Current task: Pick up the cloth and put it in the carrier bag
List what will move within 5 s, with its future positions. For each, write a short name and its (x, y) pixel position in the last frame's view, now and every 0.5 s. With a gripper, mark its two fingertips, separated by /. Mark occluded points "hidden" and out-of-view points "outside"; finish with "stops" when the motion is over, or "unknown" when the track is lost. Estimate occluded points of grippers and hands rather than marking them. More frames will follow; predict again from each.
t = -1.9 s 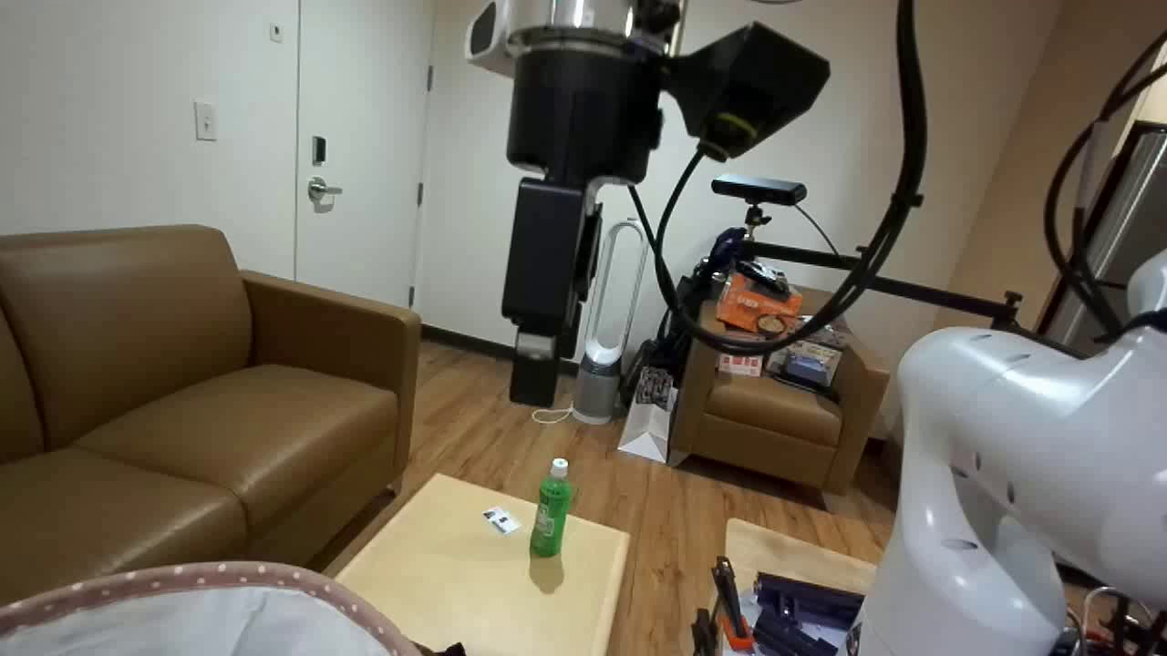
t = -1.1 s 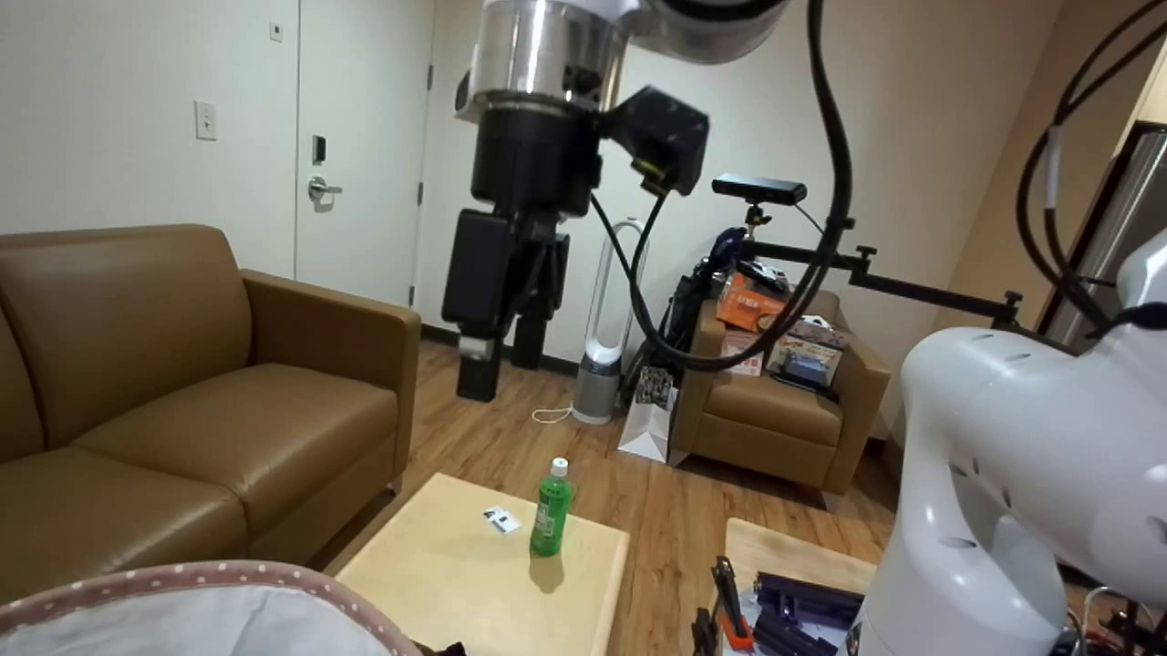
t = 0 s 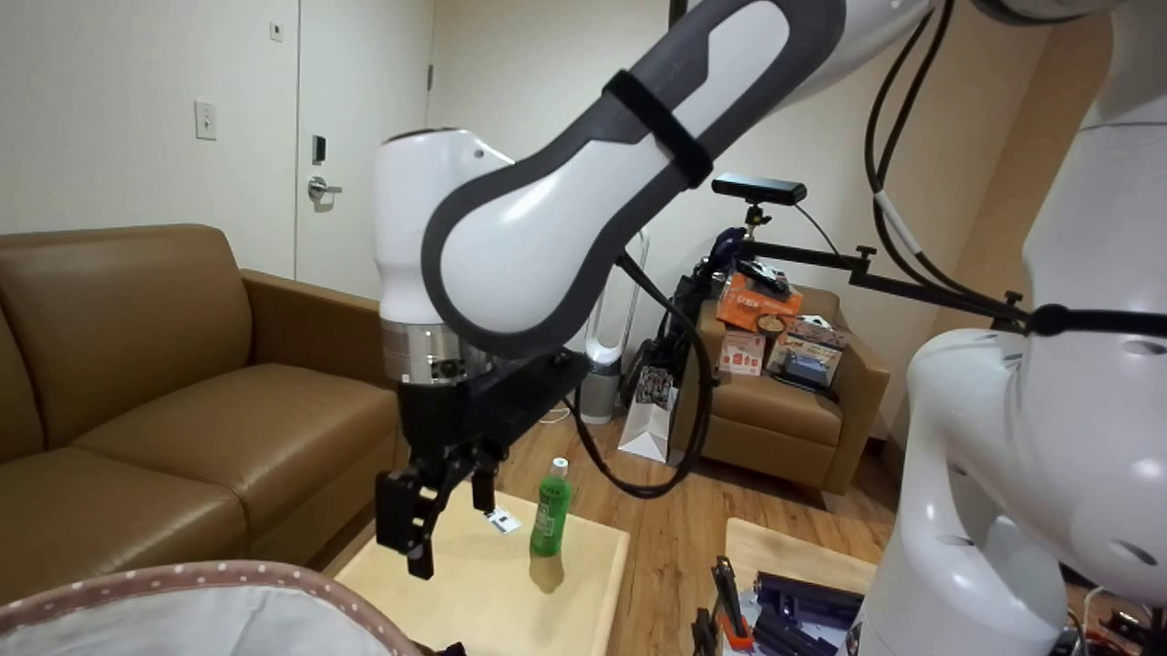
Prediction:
gripper: (484, 510)/(426, 570) (448, 513)/(382, 563) (456, 580)/(393, 635) (446, 598)/(382, 654) (412, 646)/outside outside outside outside outside outside (316, 640)/(311, 645)

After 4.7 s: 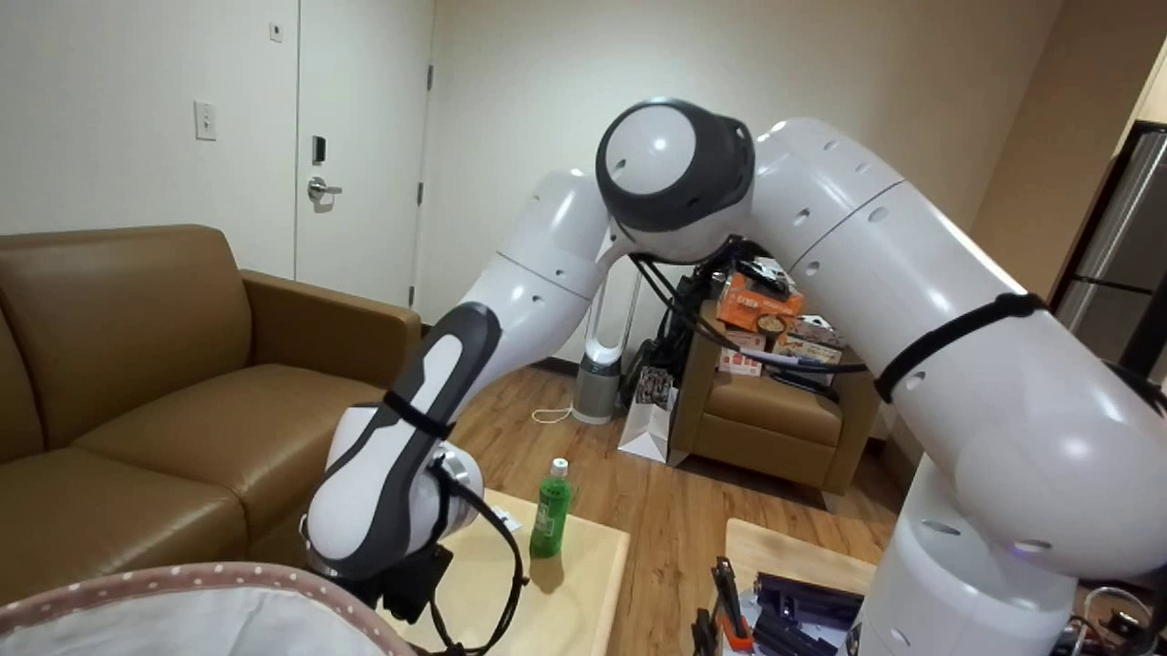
plaid cloth: hidden hidden (296, 621) (294, 558) (302, 477) (273, 436) (244, 395) (206, 364) (158, 345) (111, 325) (85, 360)
gripper: outside (314, 609)/(309, 615) (329, 588)/(324, 594) (291, 431)/(284, 436) (320, 327)/(314, 331) (311, 237)/(306, 241) outside/(296, 3) (307, 45)/(300, 50) outside outside outside

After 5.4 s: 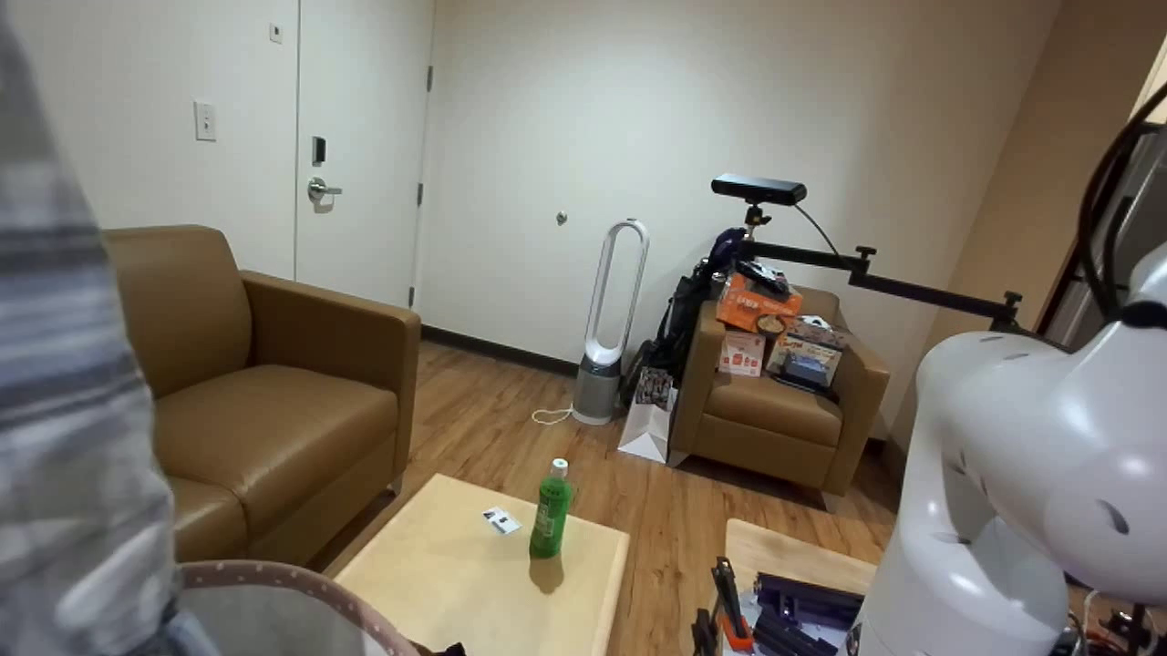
plaid cloth: (73, 410) (76, 469) (79, 509) (82, 536) hidden hidden (64, 640) (101, 635) (77, 638) (36, 643) (31, 643)

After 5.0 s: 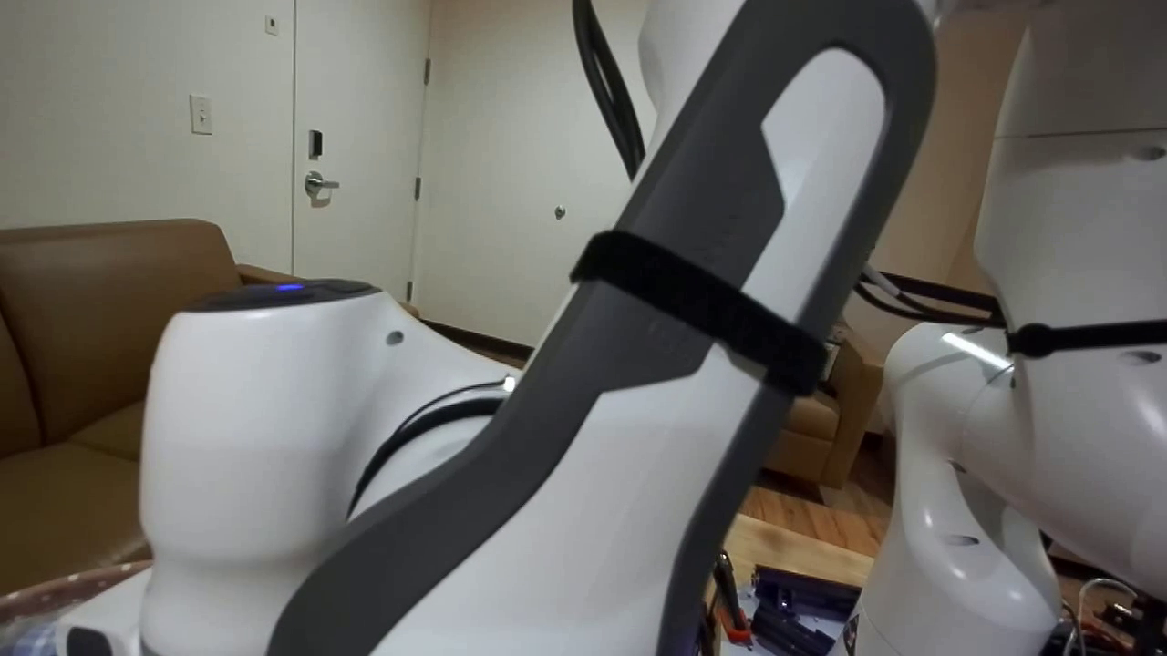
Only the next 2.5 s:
plaid cloth: (31, 643) hidden (88, 640) (93, 639) (102, 638) (109, 638)
gripper: outside outside outside (290, 560)/outside (479, 493)/(454, 582) (534, 492)/(509, 561)

